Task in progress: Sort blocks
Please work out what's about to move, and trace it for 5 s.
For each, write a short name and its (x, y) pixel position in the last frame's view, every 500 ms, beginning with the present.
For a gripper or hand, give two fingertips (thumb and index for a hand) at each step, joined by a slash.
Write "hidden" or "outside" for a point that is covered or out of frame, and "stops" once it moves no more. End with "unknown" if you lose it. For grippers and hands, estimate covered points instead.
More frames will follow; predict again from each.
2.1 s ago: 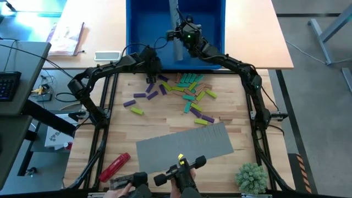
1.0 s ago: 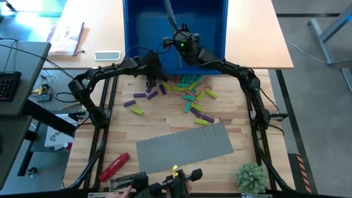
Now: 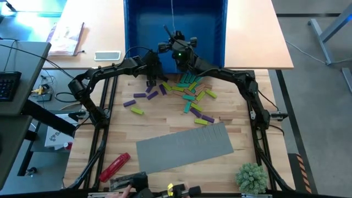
hand on the right: outside (174, 197)/(189, 192) (175, 197)/(190, 191) outside outside outside outside (173, 197)/(186, 183) (171, 194)/(187, 186) (169, 185)/(188, 174) (168, 180)/(187, 168)
robot's right gripper: (175, 32)/(175, 32) (177, 32)/(177, 32) (177, 32)/(177, 32) (177, 30)/(177, 30) (178, 33)/(178, 33) (176, 33)/(176, 33) (176, 34)/(176, 34) (175, 35)/(175, 35) (175, 33)/(175, 33) (175, 34)/(175, 34) (172, 40)/(172, 40)

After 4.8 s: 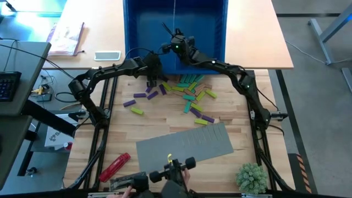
gray slotted divider: (174, 31) (173, 32) (174, 32) (175, 31) (175, 29) (175, 29) (175, 29) (175, 29) (175, 28) (175, 25) (174, 23)
hand on the right: (168, 182)/(186, 169) (169, 178)/(188, 167) (170, 178)/(189, 167) (170, 180)/(188, 168) (170, 182)/(187, 170) (179, 191)/(197, 181) outside outside outside outside outside
robot's left gripper: (157, 72)/(157, 77) (157, 73)/(157, 78) (157, 72)/(157, 78) (156, 72)/(157, 78) (157, 70)/(157, 75) (157, 68)/(157, 74) (157, 68)/(157, 74) (156, 69)/(157, 74) (157, 65)/(158, 70) (157, 57)/(158, 62) (156, 64)/(158, 69)
robot's right gripper: (173, 38)/(173, 38) (174, 40)/(174, 40) (176, 40)/(176, 40) (177, 41)/(177, 41) (170, 39)/(174, 37) (176, 26)/(181, 23) (186, 63)/(188, 58) (182, 96)/(184, 92) (180, 127)/(182, 122) (182, 138)/(184, 133) (182, 132)/(184, 128)

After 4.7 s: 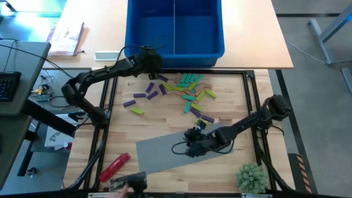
robot's left gripper: (157, 57)/(158, 63) (157, 63)/(158, 69) (160, 61)/(161, 67) (170, 94)/(169, 101) (170, 124)/(169, 130) (174, 139)/(174, 145) (175, 140)/(174, 146) (180, 127)/(180, 132) (182, 133)/(183, 138) (184, 132)/(184, 137) (184, 129)/(185, 135)
robot's right gripper: (183, 137)/(185, 132) (181, 132)/(183, 127) (181, 132)/(183, 127) (185, 128)/(187, 123) (189, 139)/(191, 134) (195, 169)/(196, 163) (199, 165)/(199, 160) (199, 161)/(198, 156) (197, 156)/(196, 152) (201, 162)/(199, 157) (216, 167)/(215, 162)

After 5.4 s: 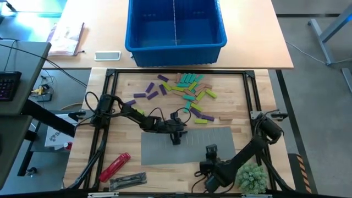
gray slotted divider: (187, 146) (187, 146) (186, 147) (185, 145) (193, 141) (198, 129) (198, 129) (198, 129) (199, 130) stops
lime green block: (201, 121) (201, 121) (201, 121) (201, 121) (200, 119) (199, 113) (199, 113) (199, 113) (199, 114) stops
purple block: (208, 118) (208, 118) (208, 118) (208, 118) (208, 115) (206, 106) stops
purple block: (196, 113) (196, 113) (196, 113) (196, 113) (195, 112) (191, 109) stops
tan block: (226, 118) (226, 118) (226, 118) (226, 118) (225, 114) (220, 99) (221, 97) stops
robot's left gripper: (186, 128)/(186, 133) (184, 120)/(184, 126) (161, 131)/(162, 137) (157, 132)/(158, 138) (169, 136)/(170, 142) (170, 138)/(170, 143) (151, 116)/(153, 121) (152, 123)/(154, 127) (154, 126)/(155, 131) (155, 129)/(156, 134) (155, 131)/(156, 136)
robot's right gripper: (206, 157)/(206, 152) (214, 148)/(214, 144) (214, 163)/(214, 158) (198, 159)/(197, 154) (194, 159)/(192, 155) (193, 157)/(192, 152) (179, 158)/(178, 154) (174, 153)/(172, 149) (174, 162)/(172, 158) (175, 164)/(172, 161) (173, 162)/(171, 158)

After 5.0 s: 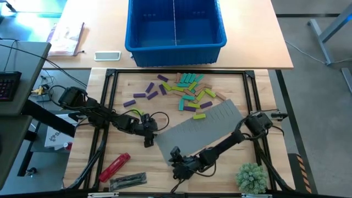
robot's left gripper: (155, 131)/(156, 136) (155, 133)/(155, 138) (159, 134)/(157, 139) (158, 137)/(156, 142) (156, 136)/(154, 141) (157, 136)/(155, 141) (163, 140)/(159, 142) (164, 143)/(160, 144) (162, 142)/(160, 142) (160, 145)/(157, 144) (162, 147)/(159, 146)
robot's right gripper: (173, 162)/(171, 158) (175, 165)/(172, 162) (176, 167)/(173, 164) (175, 164)/(172, 161) (182, 171)/(179, 168) (181, 164)/(179, 162) (186, 170)/(184, 167) (183, 165)/(180, 161) (182, 165)/(180, 161) (181, 164)/(179, 161) (180, 163)/(178, 159)

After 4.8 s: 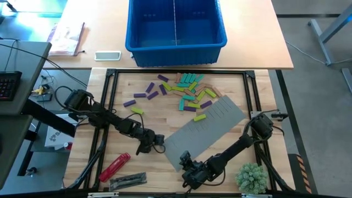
lime green block: (200, 117) (201, 119) (201, 118) (201, 119) (200, 120) (199, 120) (196, 121) (194, 121) (195, 119) (200, 119) (216, 130)
tan block: (217, 92) (217, 92) (217, 92) (217, 92) (217, 92) (217, 91) (214, 90) (212, 86) (210, 83) stops
lime green block: (210, 93) (210, 93) (210, 93) (210, 93) (210, 93) (210, 93) (210, 93) (207, 90) (205, 87) stops
robot's left gripper: (161, 145)/(158, 145) (162, 148)/(160, 147) (162, 147)/(160, 147) (162, 147)/(160, 147) (162, 148)/(160, 148) (162, 152)/(160, 151) (163, 155)/(161, 155) (162, 157)/(160, 156) (167, 158)/(165, 158) (168, 155)/(166, 155) (170, 155)/(169, 155)
robot's right gripper: (181, 164)/(179, 161) (179, 162)/(177, 158) (186, 169)/(184, 166) (183, 167)/(180, 164) (182, 167)/(180, 164) (183, 168)/(181, 164) (184, 169)/(181, 166) (184, 169)/(181, 166) (182, 167)/(180, 163) stops

